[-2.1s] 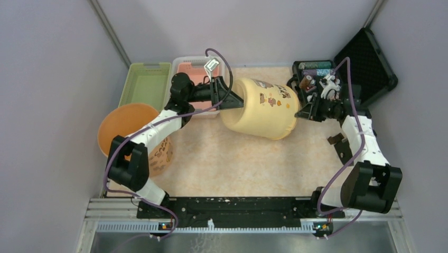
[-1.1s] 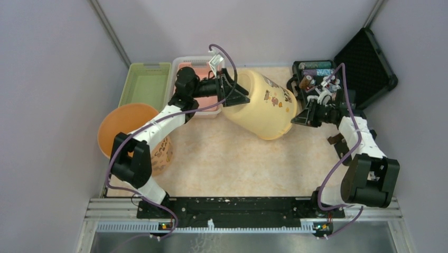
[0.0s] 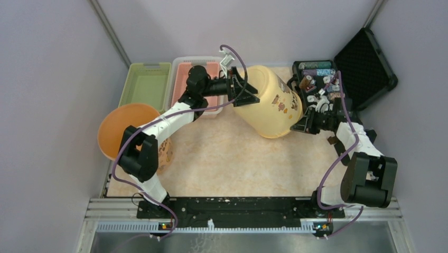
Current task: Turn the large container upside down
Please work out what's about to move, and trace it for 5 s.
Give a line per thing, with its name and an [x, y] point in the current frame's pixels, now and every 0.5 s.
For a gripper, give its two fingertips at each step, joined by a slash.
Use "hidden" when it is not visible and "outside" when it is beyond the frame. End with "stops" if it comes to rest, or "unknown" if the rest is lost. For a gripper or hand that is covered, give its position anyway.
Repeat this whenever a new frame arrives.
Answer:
yellow bucket: [268, 101] [274, 100] [281, 98] [279, 99] [275, 104] [274, 103] [270, 97] [266, 86] [267, 79] [269, 74] [268, 69]
robot's left gripper: [258, 92]/[260, 100] [262, 94]/[264, 102] [267, 103]/[269, 111] [266, 117]/[269, 121] [265, 117]/[269, 122] [261, 103]/[266, 113] [256, 100]/[263, 110] [250, 98]/[261, 107] [248, 83]/[261, 92] [249, 77]/[263, 86] [249, 78]/[263, 86]
robot's right gripper: [290, 128]/[292, 128] [290, 129]/[292, 130] [288, 126]/[290, 127] [287, 126]/[289, 126] [287, 125]/[289, 125] [285, 123]/[287, 123] [278, 119]/[281, 119] [279, 101]/[282, 102] [281, 94]/[284, 95] [281, 87]/[285, 88] [280, 84]/[284, 85]

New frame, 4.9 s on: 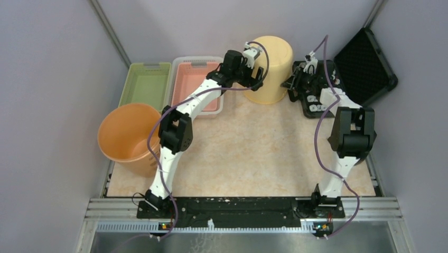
orange bucket: [135, 138] [135, 138] [135, 138] [135, 138] [135, 138] [135, 138] [135, 138] [136, 138] [141, 138] [165, 134] [188, 138]
robot's left gripper: [249, 76]/[263, 84] [249, 80]/[262, 89] [252, 84]/[264, 92] [248, 68]/[260, 82] [226, 72]/[240, 87] [181, 84]/[197, 105] [160, 117]/[175, 137] [157, 134]/[168, 149] [168, 143]/[172, 148] [175, 148]/[176, 150] [187, 158]/[187, 159]
robot's right gripper: [280, 85]/[284, 86] [281, 78]/[285, 79] [281, 81]/[285, 82] [290, 80]/[299, 76] [287, 114]/[299, 101] [282, 123]/[295, 106] [281, 125]/[294, 107] [281, 125]/[294, 107] [281, 126]/[294, 108] [281, 127]/[293, 109] [280, 136]/[288, 113]

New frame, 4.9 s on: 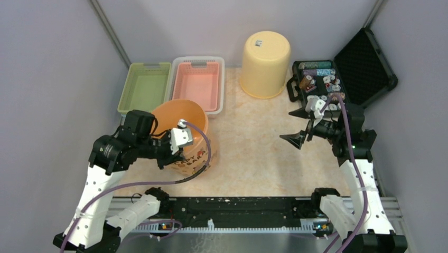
orange bucket: [182, 137] [212, 143] [237, 139] [256, 142] [260, 143] [260, 143] [258, 143] [258, 142] [256, 148] [252, 156] [255, 147]
robot's left gripper: [185, 157]/[185, 158] [204, 154]/[204, 155] [234, 153]/[233, 154] [246, 155]/[245, 155] [246, 155]/[245, 156] [246, 156]/[245, 157] [245, 156]/[244, 158] [250, 148]/[240, 165] [244, 123]/[239, 147] [227, 99]/[233, 122] [216, 97]/[225, 120]
robot's right gripper: [280, 135]/[288, 113] [282, 140]/[286, 113] [282, 146]/[284, 117] [284, 145]/[285, 120] [287, 142]/[286, 126] [286, 141]/[284, 130] [285, 138]/[285, 133] [285, 139]/[284, 134] [284, 136]/[284, 131] [282, 138]/[283, 134] [285, 132]/[287, 128]

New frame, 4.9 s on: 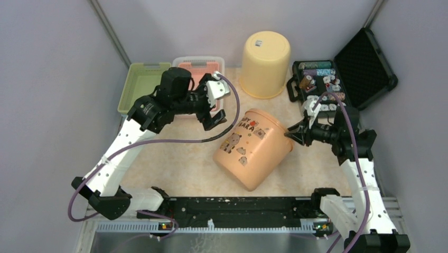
orange bucket: [255, 148] [258, 139] [258, 134] [257, 131] [256, 131] [256, 131] [255, 133] [253, 135] [250, 137] stops
robot's left gripper: [218, 97]/[226, 119] [208, 109]/[217, 131] [210, 125]/[215, 146] [217, 122]/[221, 143] [222, 122]/[224, 143] [222, 122]/[225, 144] [225, 121]/[228, 142] [229, 118]/[231, 139] [236, 113]/[237, 134] [239, 110]/[241, 131] [241, 107]/[243, 128]
robot's right gripper: [285, 133]/[287, 130] [288, 128]/[291, 125] [288, 124]/[291, 122] [287, 125]/[289, 123] [286, 125]/[288, 124] [285, 125]/[287, 123] [286, 122]/[288, 121] [287, 124]/[289, 123] [285, 130]/[287, 128] stops

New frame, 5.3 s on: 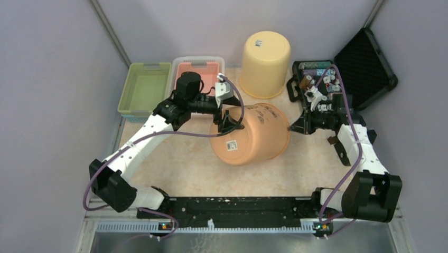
orange bucket: [250, 133] [254, 127] [255, 125] [255, 123] [257, 121] [258, 123] [256, 131] [256, 131] [256, 131] [258, 132] [277, 135]
robot's left gripper: [243, 106]/[245, 126] [246, 99]/[249, 118] [247, 98]/[251, 117] [248, 94]/[253, 113] [249, 92]/[254, 109] [250, 90]/[256, 106] [251, 95]/[257, 108] [246, 94]/[254, 110] [209, 85]/[221, 101] [215, 106]/[221, 120] [254, 125]/[255, 139]
robot's right gripper: [288, 128]/[288, 128] [285, 130]/[285, 129] [284, 131]/[285, 131] [284, 131]/[285, 130] [283, 132]/[284, 131] [282, 134]/[283, 133] [282, 136]/[283, 135] [282, 143]/[282, 138] [282, 146]/[283, 137] [286, 138]/[288, 125] [288, 131]/[292, 118]

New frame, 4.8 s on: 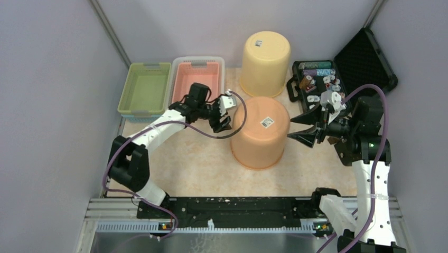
orange bucket: [260, 133] [294, 137] [306, 138] [309, 138] [309, 138] [309, 138] [309, 138] [310, 137] stops
robot's left gripper: [228, 114]/[232, 128] [262, 123]/[264, 136] [271, 122]/[276, 133] [271, 116]/[279, 129] [229, 85]/[241, 99] [198, 98]/[211, 111] [204, 88]/[217, 98] [204, 95]/[217, 99] [209, 95]/[220, 98] [214, 97]/[219, 99] [217, 98]/[218, 98]
robot's right gripper: [287, 133]/[290, 120] [288, 130]/[292, 118] [290, 127]/[296, 114] [290, 129]/[295, 115] [287, 135]/[292, 120] [277, 145]/[280, 130] [278, 136]/[283, 122] [280, 132]/[287, 117] stops

